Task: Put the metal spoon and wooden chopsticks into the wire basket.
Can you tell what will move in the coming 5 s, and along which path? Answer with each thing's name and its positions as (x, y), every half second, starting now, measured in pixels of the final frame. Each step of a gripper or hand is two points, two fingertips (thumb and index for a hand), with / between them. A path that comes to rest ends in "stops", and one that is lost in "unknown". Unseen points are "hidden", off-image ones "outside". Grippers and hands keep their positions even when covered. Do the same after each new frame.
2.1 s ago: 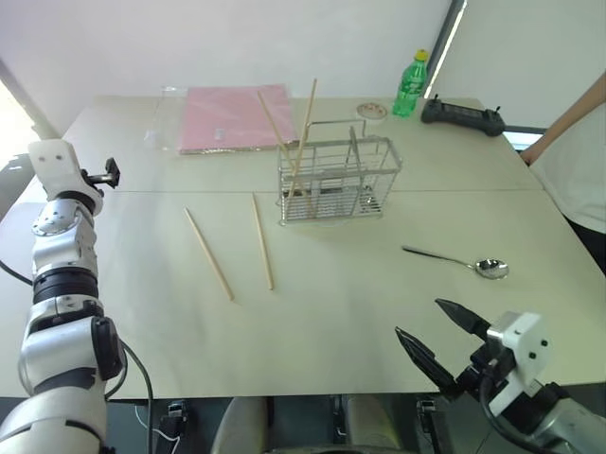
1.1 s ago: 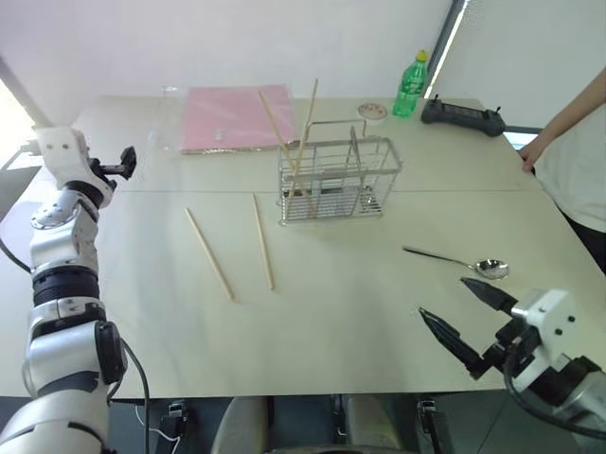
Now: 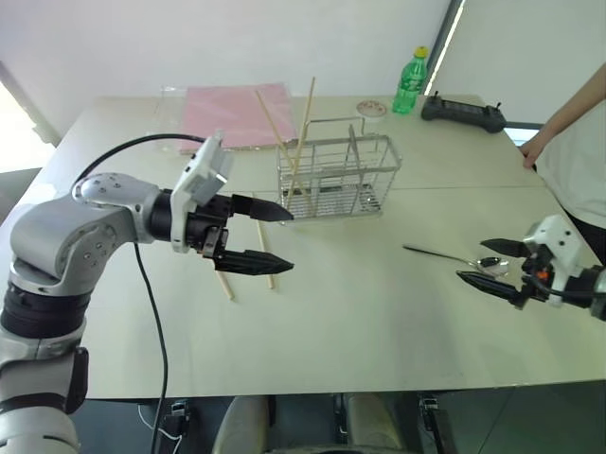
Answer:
metal spoon: (461, 262) (461, 262) (458, 260) (455, 258) (445, 266) (432, 254) (418, 104) (366, 85) (346, 99) (351, 130) (354, 168)
left gripper: (294, 218)/(294, 266) (296, 213)/(298, 262) (297, 207)/(300, 256) (298, 203)/(302, 252) (295, 192)/(300, 239) (290, 172)/(298, 217) (287, 149)/(298, 193) (284, 145)/(298, 188) (282, 142)/(297, 185) (279, 135)/(295, 177) (266, 134)/(283, 173)
right gripper: (479, 243)/(455, 272) (471, 249)/(446, 272) (468, 252)/(450, 267) (461, 254)/(451, 261) (450, 271)/(447, 274) (438, 260)/(433, 264) (423, 122)/(416, 127) (371, 102)/(364, 103) (353, 110)/(344, 112) (364, 108)/(344, 112) (395, 106)/(369, 121)
human hand: (531, 166)/(525, 166) (537, 167)/(526, 163) (533, 166)/(523, 161) (524, 161)/(515, 155) (523, 159)/(516, 155) (523, 159)/(516, 154) outside (526, 158)/(519, 153) (528, 158)/(522, 156) (543, 152)/(536, 156) (560, 145)/(552, 148)

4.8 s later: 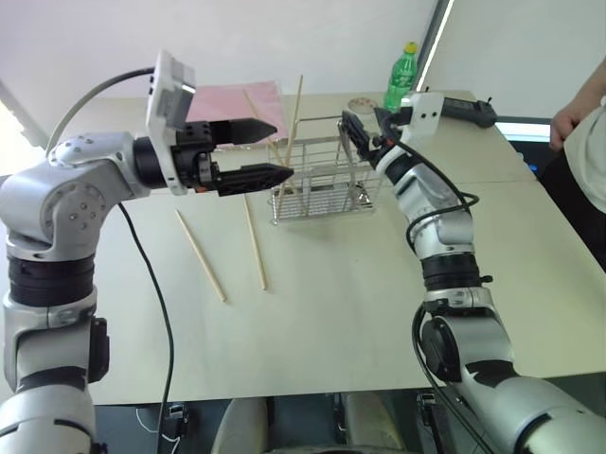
metal spoon: (354, 168) (354, 168) (361, 168) (368, 168) (369, 168) (376, 168) (375, 167) (376, 167) (375, 167) (369, 167) (364, 167)
wooden chopstick: (201, 256) (201, 256) (207, 255) (212, 253) (212, 228) (195, 109) (300, 84) (328, 136) (327, 151) (322, 151) (316, 150)
wooden chopstick: (257, 242) (257, 242) (262, 240) (266, 239) (268, 239) (270, 238) (271, 238) (271, 238) (271, 238) (268, 238) (265, 239)
left gripper: (277, 130)/(294, 171) (248, 141)/(266, 177) (209, 179)/(235, 190) (189, 208)/(214, 207) (192, 188)/(201, 190) (170, 59)/(177, 61) (300, 7)/(306, 7) (320, 25)/(356, 34) (246, 10)/(290, 14) (120, 0)/(165, 0) (168, 92)/(191, 93)
right gripper: (375, 108)/(343, 112) (425, 102)/(409, 135) (428, 162)/(407, 198) (432, 216)/(409, 253) (434, 218)/(410, 256) (436, 229)/(412, 267) (441, 234)/(416, 270) (454, 224)/(423, 258) (450, 213)/(419, 248) (434, 206)/(406, 243) (425, 206)/(399, 243)

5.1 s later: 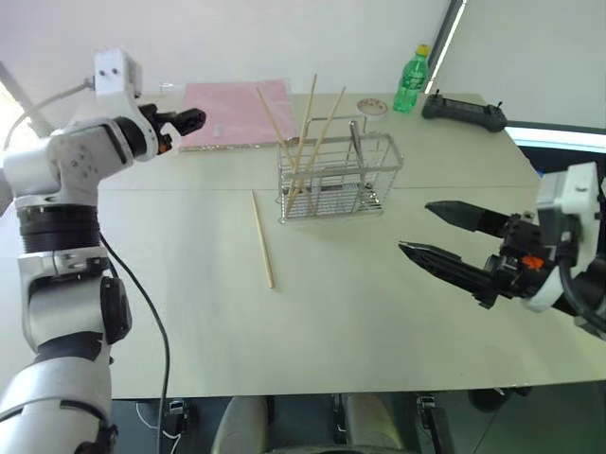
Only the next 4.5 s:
metal spoon: (363, 166) (365, 166) (365, 166) (366, 167) (374, 167) (370, 167) (379, 168) (375, 168) stops
wooden chopstick: (315, 150) (318, 150) (318, 150) (320, 151) (329, 151) (325, 150) (333, 151) (330, 151) stops
wooden chopstick: (264, 239) (264, 239) (264, 239) (261, 240) (246, 241) (237, 219) (254, 33) (284, 79) (314, 125) (328, 145)
left gripper: (187, 114)/(205, 116) (231, 183)/(244, 184) (257, 206)/(281, 211) (253, 204)/(273, 208) (256, 206)/(261, 208) (238, 184)/(243, 186) (240, 0)/(246, 0) (245, 0)/(264, 11) (251, 0)/(281, 21) (234, 33)/(267, 75)
right gripper: (424, 206)/(398, 243) (424, 213)/(399, 250) (424, 222)/(398, 259) (431, 222)/(402, 258) (436, 215)/(404, 250) (434, 223)/(404, 257) (423, 229)/(396, 264) (424, 223)/(396, 257) (424, 216)/(397, 250) (432, 211)/(403, 245)

